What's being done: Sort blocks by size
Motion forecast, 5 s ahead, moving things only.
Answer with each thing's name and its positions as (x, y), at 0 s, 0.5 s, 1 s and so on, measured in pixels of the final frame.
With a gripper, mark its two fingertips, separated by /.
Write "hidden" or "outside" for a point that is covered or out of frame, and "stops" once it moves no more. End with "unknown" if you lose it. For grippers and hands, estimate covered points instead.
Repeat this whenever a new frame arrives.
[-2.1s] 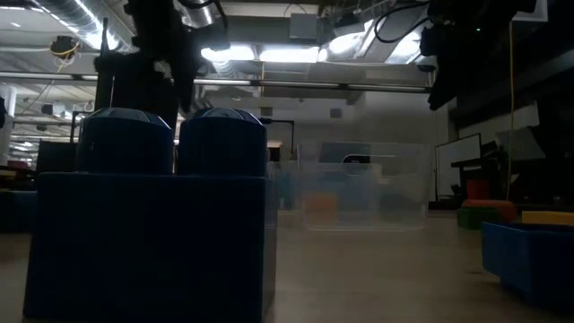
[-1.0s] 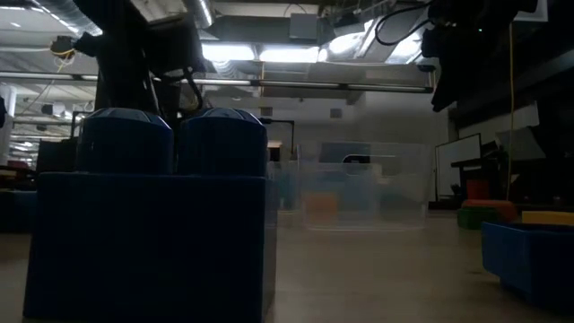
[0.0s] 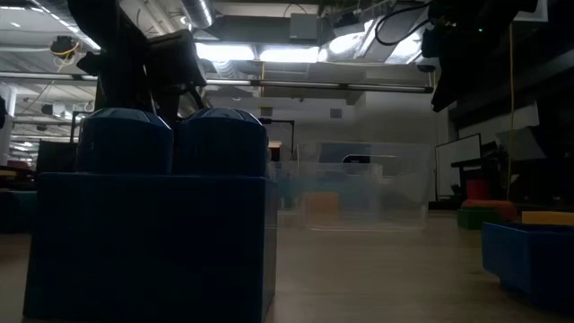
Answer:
robot's left gripper: (145, 212)/(162, 208) (151, 172)/(166, 162) (209, 103)/(218, 91) (223, 120)/(231, 114) (222, 128)/(236, 120) (249, 88)/(253, 71) (237, 52)/(227, 28) (216, 76)/(205, 52) (218, 114)/(210, 97) (212, 135)/(204, 122) (210, 133)/(207, 128)

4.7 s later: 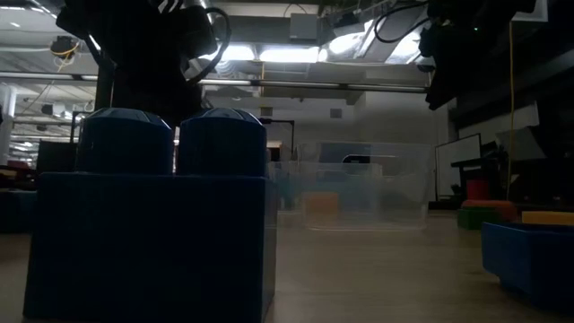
small blue block: hidden hidden (232, 102) (238, 101) (261, 109) (284, 149) (283, 189) stops
robot's left gripper: (211, 136)/(204, 125) (209, 129)/(209, 127) (221, 108)/(220, 108) (238, 82)/(238, 82) (266, 86)/(266, 86) (297, 128)/(298, 128) (309, 126)/(316, 125) (307, 132)/(314, 131) stops
robot's right gripper: (426, 104)/(429, 111) (426, 104)/(429, 111) (426, 104)/(430, 112) (427, 105)/(431, 112) (427, 105)/(431, 112) (429, 106)/(433, 113) (441, 122)/(445, 129) (465, 156)/(469, 161) (461, 168)/(464, 172) (466, 180)/(467, 180) (480, 200)/(481, 198)

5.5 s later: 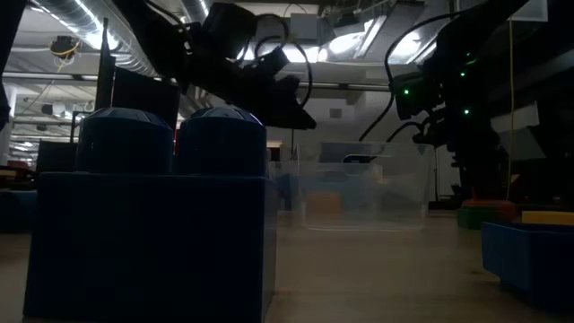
small red block: (477, 191) (464, 185) (364, 122) hidden hidden hidden hidden hidden hidden hidden hidden
dark blue block: (16, 211) (16, 211) (16, 211) (16, 211) (16, 211) (16, 211) (16, 211) (16, 211) hidden hidden (226, 92)
robot's left gripper: (307, 125)/(314, 124) (302, 82)/(308, 80) (267, 76)/(271, 72) (197, 85)/(202, 75) (132, 80)/(143, 62) (61, 97)/(82, 80) (24, 166)/(48, 159) (19, 218)/(39, 218) (66, 213)/(77, 212) (129, 133)/(138, 122) (222, 104)/(229, 98)
robot's right gripper: (479, 205)/(479, 203) (466, 189)/(466, 189) (362, 113)/(364, 116) (287, 87)/(289, 92) (251, 114)/(255, 118) (246, 125)/(252, 129) (247, 114)/(253, 120) (266, 75)/(271, 83) (316, 50)/(317, 61) (380, 91)/(379, 101) (433, 100)/(433, 113)

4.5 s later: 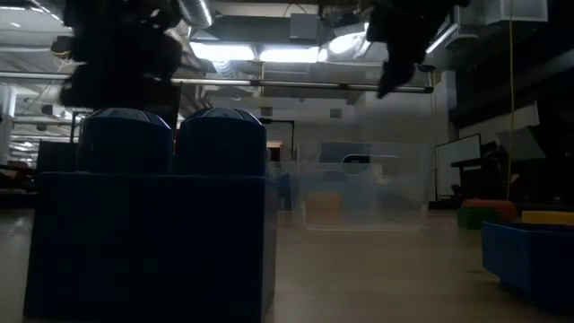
green block: (478, 218) (478, 218) (478, 218) (478, 218) (478, 218) (478, 218) (478, 218) (484, 218) (481, 182) (441, 140) (386, 169)
robot's left gripper: (129, 133)/(138, 122) (222, 104)/(229, 98) (225, 145)/(234, 144) (224, 150)/(232, 149) (227, 148)/(236, 147) (231, 147)/(241, 144) (232, 146)/(242, 143) (233, 146)/(243, 143) (235, 134)/(244, 130) (204, 106)/(205, 95) (161, 110)/(156, 96)
robot's right gripper: (380, 91)/(379, 101) (433, 100)/(433, 113) (449, 82)/(445, 99) (464, 78)/(463, 93) (482, 144)/(468, 144) (498, 210)/(476, 202) (482, 219)/(463, 208) (487, 236)/(468, 225) (503, 200)/(486, 196) (401, 104)/(389, 104) (343, 105)/(333, 104)

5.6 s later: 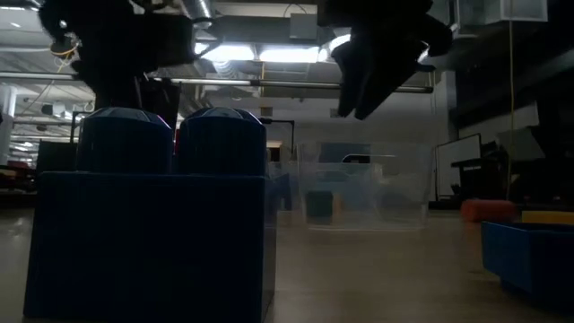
red-orange block: hidden hidden hidden hidden (260, 48) (326, 106) (321, 128) (320, 135) (324, 127) (332, 111) (387, 195)
robot's left gripper: (153, 148)/(142, 138) (156, 199)/(140, 199) (153, 217)/(141, 220) (143, 172)/(138, 170) (267, 50)/(265, 41) (330, 107)/(332, 103) (318, 141)/(331, 123) (320, 141)/(334, 116) (324, 132)/(332, 114) (335, 103)/(343, 85) (329, 100)/(336, 82)
robot's right gripper: (352, 120)/(338, 118) (394, 121)/(377, 121) (426, 108)/(403, 113) (475, 53)/(445, 66) (556, 1)/(492, 34) outside/(521, 18) outside/(565, 47) (431, 61)/(402, 49) (324, 79)/(325, 72) (316, 91)/(315, 86) (357, 120)/(349, 111)

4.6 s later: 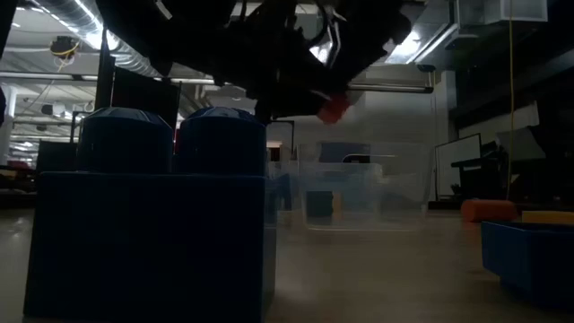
red-orange block: (334, 108) (397, 210) stops
robot's left gripper: (334, 103)/(342, 84) (325, 106)/(332, 87) (280, 72)/(278, 48) (227, 100)/(221, 68) (220, 119)/(208, 90) (211, 121)/(193, 95) (216, 121)/(201, 98) (210, 120)/(192, 95) (210, 145)/(194, 128) (208, 148)/(195, 134) (206, 145)/(199, 137)
robot's right gripper: (324, 100)/(322, 93) (365, 123)/(355, 114) (409, 106)/(387, 100) (488, 94)/(450, 90) (520, 87)/(475, 86) (517, 86)/(473, 85) (516, 86)/(472, 85) (516, 86)/(472, 85) (516, 86)/(472, 85) (516, 86)/(472, 85) (524, 90)/(479, 87)

